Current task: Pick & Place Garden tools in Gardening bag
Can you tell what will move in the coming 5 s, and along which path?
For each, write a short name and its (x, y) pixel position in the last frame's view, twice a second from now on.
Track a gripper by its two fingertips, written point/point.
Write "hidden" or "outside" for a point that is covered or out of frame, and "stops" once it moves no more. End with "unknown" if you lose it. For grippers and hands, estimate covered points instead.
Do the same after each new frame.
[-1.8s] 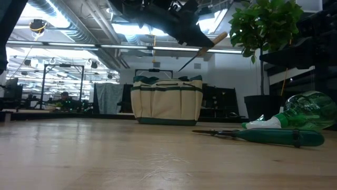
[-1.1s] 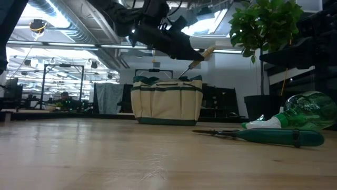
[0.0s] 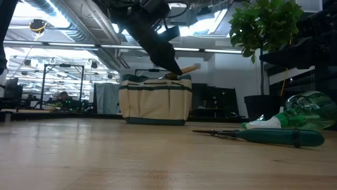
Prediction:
robot's left gripper: (181, 73)/(182, 74) (179, 74)/(181, 75) (196, 46)/(198, 47) (212, 18)/(214, 18) (205, 23)/(205, 19) (201, 46)/(201, 42) (206, 88)/(204, 91) (229, 86)/(229, 87) (261, 45)/(264, 43) (272, 50)/(279, 49) (268, 110)/(274, 117)

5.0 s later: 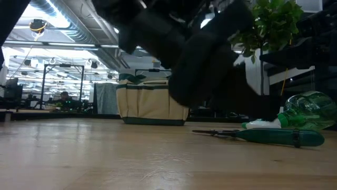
green-handled pruning shears: (265, 137) (260, 135) (250, 132) (241, 107) (227, 55) (185, 10) hidden hidden hidden hidden (164, 28)
robot's left gripper: (268, 110)/(274, 117) (269, 142)/(273, 150) (269, 144)/(270, 145) (252, 118)/(253, 119) (257, 46)/(258, 45) outside outside outside outside (160, 3)/(161, 4) (168, 37)/(168, 38)

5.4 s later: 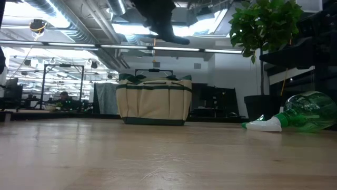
green-handled pruning shears: (166, 39) (164, 15) (170, 2) (185, 3) (184, 23) (183, 43) (180, 59) (169, 64) (163, 65) (163, 68) (166, 70)
robot's left gripper: (176, 42)/(176, 42) outside outside outside (219, 12)/(219, 11) (206, 32)/(207, 31) (189, 61)/(190, 60) (175, 65)/(175, 65) (173, 66)/(173, 66) (174, 61)/(175, 62) (173, 68)/(174, 69)

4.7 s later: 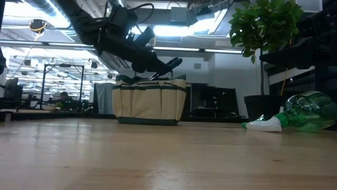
green-handled pruning shears: (164, 70) (166, 72) (166, 81) hidden hidden hidden hidden hidden hidden hidden hidden
robot's left gripper: (171, 69)/(172, 70) (173, 70)/(173, 71) (171, 71)/(172, 73) (177, 58)/(180, 59) (185, 47)/(186, 45) (187, 36)/(187, 30) (179, 52)/(179, 46) (176, 58)/(177, 54) (175, 58)/(177, 55) (175, 60)/(176, 56) (173, 64)/(173, 60)
robot's right gripper: (270, 62)/(262, 63) (270, 62)/(262, 63) (270, 62)/(262, 63) (270, 62)/(262, 63) (270, 62)/(262, 63) (270, 62)/(262, 63) (269, 60)/(262, 62) (266, 72)/(261, 74) (275, 92)/(267, 93) (287, 110)/(276, 108) (290, 121)/(279, 118)

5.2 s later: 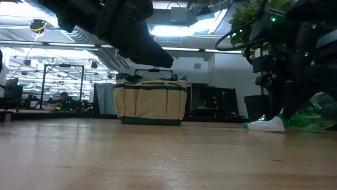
green spray bottle: (302, 115) (305, 115) (309, 115) (299, 94) (283, 65) (253, 18) (254, 16) (267, 20) (278, 20) (281, 22) (258, 49)
robot's left gripper: (172, 65)/(172, 62) (171, 67)/(171, 64) (170, 69)/(170, 66) (169, 69)/(169, 66) (169, 64)/(167, 61) outside outside outside outside outside outside
robot's right gripper: (291, 121)/(280, 119) (295, 122)/(284, 119) (301, 135)/(288, 131) (302, 132)/(291, 132) (264, 57)/(253, 62) outside outside outside outside outside outside/(219, 17)

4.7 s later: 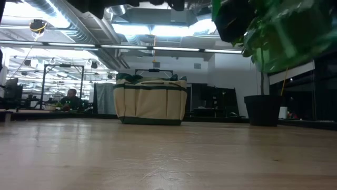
green spray bottle: (280, 23) (241, 59) (203, 66) (203, 58) (206, 52) (207, 51) (209, 43) (215, 28) (222, 9) (217, 4) (195, 20)
robot's left gripper: outside (204, 11)/(203, 8) (181, 15)/(181, 13) (183, 15)/(183, 14) (185, 14)/(186, 12) (187, 11)/(188, 10) (188, 13)/(189, 11) outside outside outside outside
robot's right gripper: outside outside/(225, 43) (304, 24)/(261, 59) (296, 67)/(263, 72) (285, 49)/(260, 58) (273, 63)/(253, 70) (261, 70)/(248, 76) stops

